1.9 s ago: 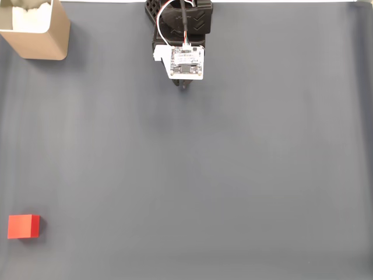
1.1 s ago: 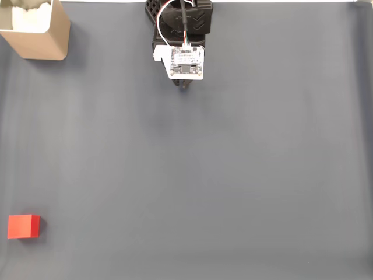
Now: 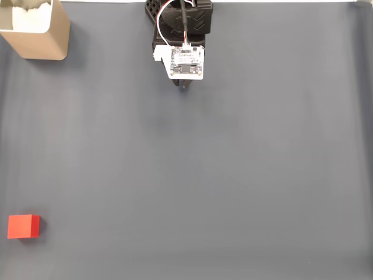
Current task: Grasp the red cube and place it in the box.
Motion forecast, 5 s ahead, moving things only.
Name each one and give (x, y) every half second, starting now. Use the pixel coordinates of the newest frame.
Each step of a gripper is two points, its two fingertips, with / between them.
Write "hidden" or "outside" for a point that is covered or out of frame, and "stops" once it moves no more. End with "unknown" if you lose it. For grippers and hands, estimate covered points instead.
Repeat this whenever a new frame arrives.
black robot gripper: (178, 85)/(184, 88) (178, 85)/(184, 88) (178, 85)/(184, 88) (178, 85)/(184, 88) (178, 85)/(184, 88) (178, 89)/(183, 91) (175, 97)/(181, 99) (164, 109)/(170, 112) (136, 124)/(143, 128) (93, 147)/(101, 154) (51, 171)/(59, 179)

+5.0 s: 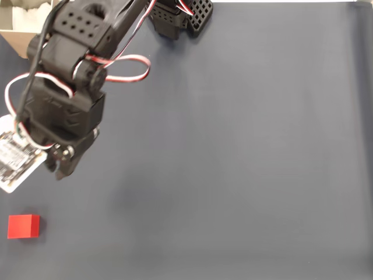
black robot gripper: (51, 171)/(59, 179) (33, 179)/(54, 196) (15, 186)/(50, 212) (6, 192)/(48, 222) (2, 196)/(47, 229) (1, 201)/(47, 234) (2, 207)/(49, 240) (4, 213)/(50, 246) (3, 216)/(48, 249) (5, 218)/(50, 250) (8, 219)/(53, 251)

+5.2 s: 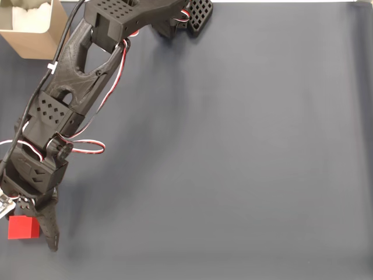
red cube: (24, 228) (27, 230) (31, 233) (33, 236) (35, 241) (35, 242) (35, 242) (35, 242) (38, 243) (41, 242) (42, 242)
black robot gripper: (9, 220)/(54, 251) (14, 221)/(59, 253) (21, 221)/(67, 253) (26, 223)/(73, 254) (29, 227)/(77, 258) (18, 223)/(66, 254) (12, 230)/(60, 260) (13, 237)/(61, 267) (23, 240)/(71, 269) (29, 236)/(76, 266) (28, 238)/(67, 266)

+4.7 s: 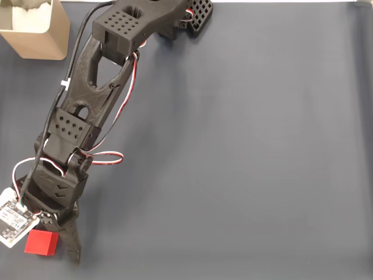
red cube: (41, 242) (43, 243) (45, 241) (46, 240) (46, 239) (47, 239) (46, 239) (45, 237) (44, 229) (40, 211) (28, 176)
black robot gripper: (29, 235)/(76, 264) (28, 240)/(61, 267) (31, 239)/(60, 262) (34, 237)/(59, 258) (35, 236)/(62, 258) (35, 235)/(62, 257) (35, 235)/(56, 253) (34, 234)/(55, 251) (33, 225)/(56, 243) (28, 204)/(52, 223) (14, 166)/(36, 189)

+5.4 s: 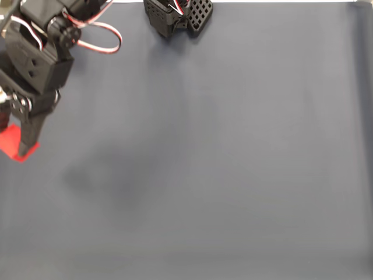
red cube: (17, 143) (10, 100) (8, 59) (5, 36) (6, 14) hidden hidden hidden hidden (35, 27) (35, 27)
black robot gripper: (1, 131)/(21, 156) (0, 86)/(8, 112) (0, 44)/(4, 71) (0, 20)/(1, 46) (0, 3)/(1, 22) outside outside outside outside (2, 0)/(9, 13) (1, 0)/(7, 10)

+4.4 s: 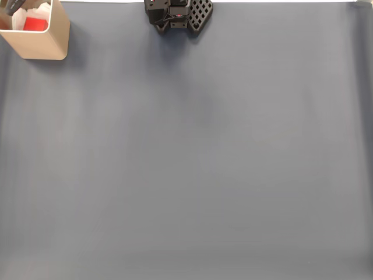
black robot gripper: (2, 0)/(10, 14) (1, 0)/(8, 11) (0, 0)/(6, 8) outside (33, 73)/(39, 82) (113, 130)/(122, 135) (166, 141)/(174, 143) (181, 125)/(188, 125) (182, 119)/(189, 120) (180, 102)/(186, 104) (178, 84)/(184, 87)

